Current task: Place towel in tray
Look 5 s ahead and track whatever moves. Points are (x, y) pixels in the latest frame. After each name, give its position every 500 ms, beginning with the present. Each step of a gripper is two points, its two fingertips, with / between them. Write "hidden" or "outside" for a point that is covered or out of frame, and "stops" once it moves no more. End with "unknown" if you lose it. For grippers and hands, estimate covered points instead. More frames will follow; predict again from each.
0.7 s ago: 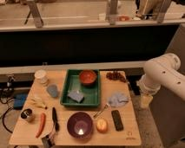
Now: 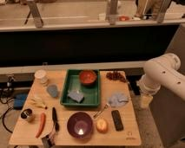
robot's right gripper: (142, 107)/(137, 86) (142, 107)/(137, 86) (141, 106)/(135, 85) (137, 103)/(130, 84) (134, 102)/(126, 84) (130, 104)/(122, 86) (128, 106)/(120, 89) (126, 107)/(117, 91) (124, 108)/(116, 92) (123, 109)/(114, 94) (123, 110)/(114, 95)

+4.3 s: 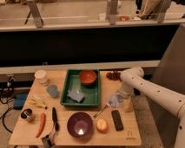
light blue towel: (118, 100) (116, 99) (114, 98) (112, 96) (110, 95) (108, 94) (105, 93) (103, 92) (101, 91) (99, 90) (97, 89)
robot's right gripper: (124, 109)/(115, 94) (123, 110)/(114, 95) (122, 110)/(114, 96) (119, 106)/(116, 101) (118, 104)/(117, 103) (118, 99)/(117, 98) (112, 94)/(111, 93) (104, 92)/(103, 91) (100, 91)/(100, 90) (99, 91)/(98, 90) (98, 90)/(97, 89)

